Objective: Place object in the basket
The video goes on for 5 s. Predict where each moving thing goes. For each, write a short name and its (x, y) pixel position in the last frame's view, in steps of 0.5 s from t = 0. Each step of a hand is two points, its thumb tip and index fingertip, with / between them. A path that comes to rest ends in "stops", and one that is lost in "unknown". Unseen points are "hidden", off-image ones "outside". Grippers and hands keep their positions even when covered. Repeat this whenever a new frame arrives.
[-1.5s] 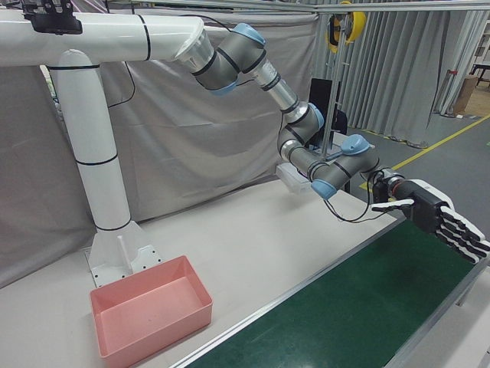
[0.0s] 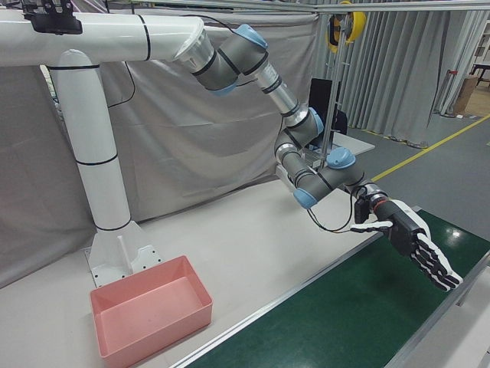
five-fingered robot hand: (351, 228)/(462, 281) (353, 230)/(464, 280) (354, 231)/(466, 279) (356, 232)/(467, 279) (357, 234)/(467, 280) (357, 234)/(465, 274) (357, 233)/(464, 271) stops

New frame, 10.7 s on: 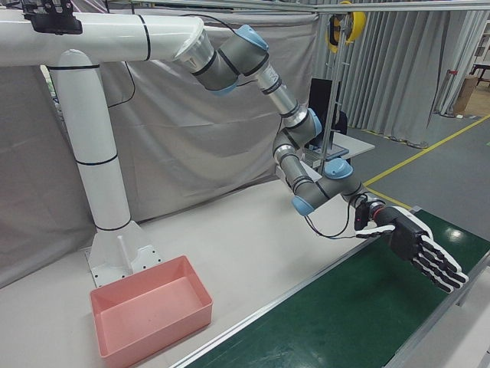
plastic bottle with yellow cap: hidden hidden hidden hidden hidden hidden hidden (204, 366) (211, 366) (221, 366) (230, 366)
five-fingered robot hand: (355, 235)/(461, 271) (355, 234)/(461, 269) (355, 233)/(462, 268) (352, 236)/(458, 272) (350, 239)/(455, 275) (342, 245)/(447, 284) (332, 251)/(437, 297) (321, 258)/(426, 310) (315, 259)/(421, 313) (308, 264)/(414, 318) (295, 277)/(402, 332)

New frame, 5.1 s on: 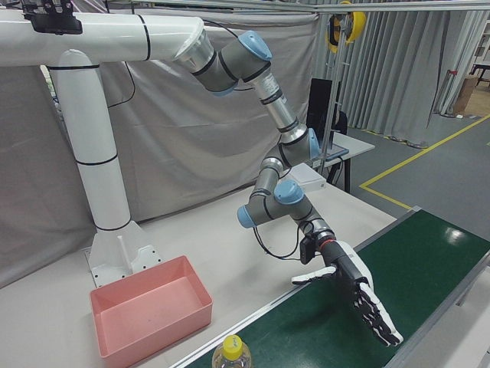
plastic bottle with yellow cap: (233, 366) (243, 366) (252, 363) (260, 358) (268, 353) (276, 347) (284, 342) (290, 332) (288, 316) (262, 299) (237, 282)
five-fingered robot hand: (292, 281)/(398, 336) (283, 275)/(390, 334) (275, 273)/(381, 337) (268, 282)/(368, 350) (260, 291)/(355, 363) (255, 297)/(344, 366) (250, 301)/(335, 366) (248, 302)/(317, 353) (245, 296)/(286, 316) (223, 284)/(255, 299) (201, 271)/(224, 282)

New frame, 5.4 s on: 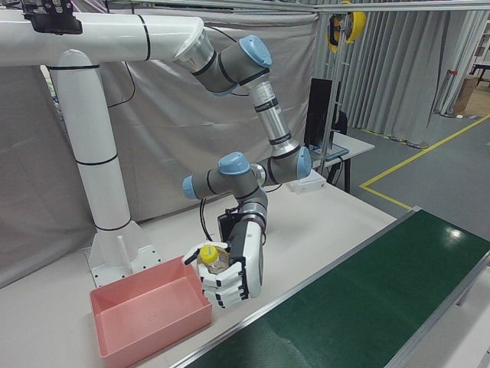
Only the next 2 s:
plastic bottle with yellow cap: (217, 269) (151, 255) (139, 253) (151, 264) (168, 278)
five-fingered robot hand: (184, 261)/(200, 268) (138, 236)/(126, 259) (128, 227)/(112, 256) (131, 218)/(111, 251) (136, 209)/(112, 247)

